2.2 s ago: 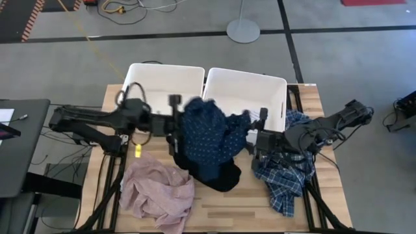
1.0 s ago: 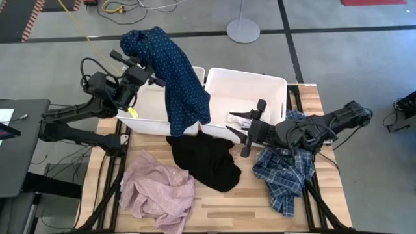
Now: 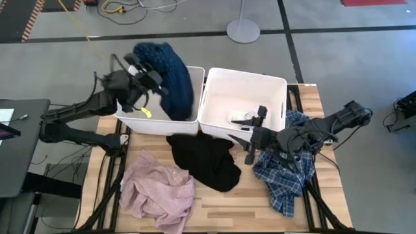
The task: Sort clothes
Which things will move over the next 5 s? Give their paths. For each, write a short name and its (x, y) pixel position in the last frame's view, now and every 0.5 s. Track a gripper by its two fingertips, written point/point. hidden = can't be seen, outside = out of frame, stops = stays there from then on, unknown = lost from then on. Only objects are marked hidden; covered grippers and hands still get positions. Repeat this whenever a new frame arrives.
navy dotted shirt: (169, 78) (177, 93) (176, 99) stops
robot's left gripper: (162, 58)/(163, 60) (170, 80)/(171, 82) (170, 89)/(172, 93) (172, 79)/(175, 91) (163, 89)/(163, 105) (159, 114)/(156, 130) (170, 142)/(163, 156) (174, 158)/(167, 171) (177, 160)/(170, 174) (179, 162)/(172, 175) (185, 165)/(178, 178)
robot's right gripper: (228, 134)/(232, 121) (231, 143)/(234, 130) (232, 147)/(235, 134) (233, 150)/(236, 137) (234, 152)/(236, 139) (235, 159)/(236, 146) (250, 166)/(250, 154) (277, 171)/(280, 160) (287, 178)/(295, 164) (282, 174)/(290, 164) (279, 173)/(279, 173)

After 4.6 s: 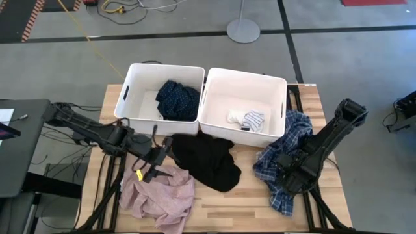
blue plaid shirt: (285, 162) (278, 165) (265, 166) (252, 168) (248, 169) (251, 170) (243, 164) (202, 125) (174, 88) (162, 82) (153, 84)
robot's left gripper: (180, 163)/(173, 176) (187, 165)/(180, 178) (198, 159)/(191, 176) (217, 152)/(212, 172) (237, 159)/(230, 178) (241, 167)/(239, 172) (232, 159)/(231, 160) (183, 103)/(183, 105) (140, 62)/(142, 64) (128, 50)/(129, 51) (143, 63)/(144, 64)
robot's right gripper: (282, 173)/(288, 165) (274, 173)/(274, 173) (255, 166)/(255, 165) (242, 164)/(242, 164) (233, 165)/(233, 165) (233, 167)/(233, 167) (239, 178)/(238, 170) (242, 176)/(242, 163) stops

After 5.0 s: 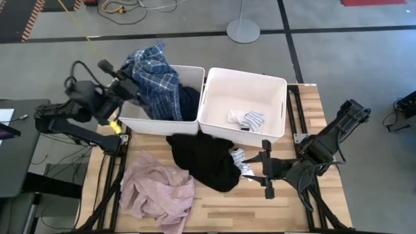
blue plaid shirt: (153, 84) (157, 90) (160, 96) (162, 101) (163, 103) (163, 103) stops
robot's left gripper: (143, 63)/(144, 64) (151, 75)/(152, 76) (166, 86)/(166, 87) (172, 96)/(173, 97) (173, 105)/(173, 106) (170, 95)/(173, 102) (157, 84)/(161, 93) (145, 95)/(146, 106) (135, 110)/(133, 122) (135, 113)/(133, 124) (145, 113)/(142, 123)
robot's right gripper: (243, 176)/(242, 163) (242, 179)/(242, 166) (241, 184)/(241, 171) (243, 185)/(242, 172) (243, 185)/(242, 172) (243, 185)/(242, 172) (241, 183)/(241, 170) (239, 185)/(239, 172) (232, 195)/(229, 181) (212, 198)/(209, 183) (199, 192)/(195, 176)

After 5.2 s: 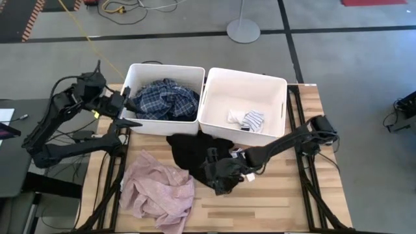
pink shirt: (159, 192) (159, 192) (159, 192) (157, 192) (157, 192) (164, 191) (176, 190) (190, 177) (193, 167) (203, 167) (210, 168)
robot's left gripper: (146, 115)/(143, 126) (148, 121)/(143, 132) (160, 128)/(154, 138) (165, 134)/(159, 144) (167, 135)/(161, 145) (167, 134)/(161, 144) (166, 134)/(161, 144) (166, 135)/(161, 145) (177, 134)/(168, 151) (200, 147)/(188, 166) (211, 156)/(207, 163)
robot's right gripper: (201, 183)/(198, 168) (195, 194)/(190, 179) (183, 201)/(177, 186) (175, 198)/(170, 184) (176, 193)/(174, 187) (178, 192)/(178, 192) (183, 187)/(182, 186) (193, 167)/(193, 167) (201, 155)/(201, 155) (203, 154)/(203, 154) (209, 152)/(209, 151)

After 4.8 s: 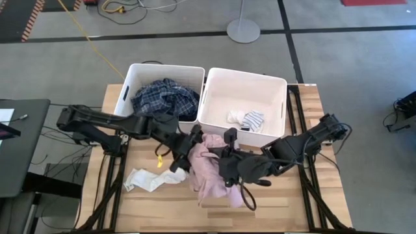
pink shirt: (212, 170) (207, 164) (191, 128) (179, 97) (177, 93) (175, 94) (172, 96) stops
robot's left gripper: (210, 153)/(201, 168) (206, 153)/(206, 154) (185, 114)/(185, 115) (160, 68)/(161, 68) (162, 63)/(162, 64) (169, 73)/(170, 74) (173, 89)/(174, 91) (169, 85)/(172, 96) (161, 96)/(162, 109) (161, 116)/(158, 130) (159, 132)/(153, 145)
robot's right gripper: (207, 150)/(207, 150) (212, 151)/(212, 149) (213, 147)/(213, 141) (213, 146)/(215, 137) (222, 163)/(223, 154) (232, 182)/(232, 172) (231, 182)/(232, 172) (215, 175)/(217, 158) (208, 169)/(209, 153) (209, 173)/(209, 158) (210, 164)/(211, 160)

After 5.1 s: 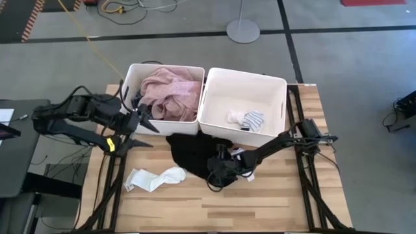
black garment: (202, 157) (194, 147) (185, 132) (176, 109) (172, 103) (170, 101) stops
white sock: (154, 179) (154, 179) (154, 179) (154, 179) (154, 179) (154, 179) (154, 179) (154, 179) (155, 180) (157, 180) (177, 174)
robot's left gripper: (159, 133)/(153, 146) (155, 140)/(149, 153) (156, 152)/(150, 164) (156, 161)/(150, 173) (160, 163)/(155, 175) (160, 166)/(155, 178) (161, 166)/(156, 178) (160, 169)/(157, 181) (164, 174)/(162, 185) (168, 176)/(167, 182) (187, 173)/(187, 173)
robot's right gripper: (210, 163)/(210, 161) (198, 159)/(198, 157) (192, 123)/(192, 121) (189, 91)/(190, 89) (180, 64)/(180, 62) (173, 63)/(173, 61) (172, 83)/(172, 82) (173, 87)/(175, 74) (193, 89)/(193, 71) (226, 115)/(225, 97) (252, 140)/(251, 122)

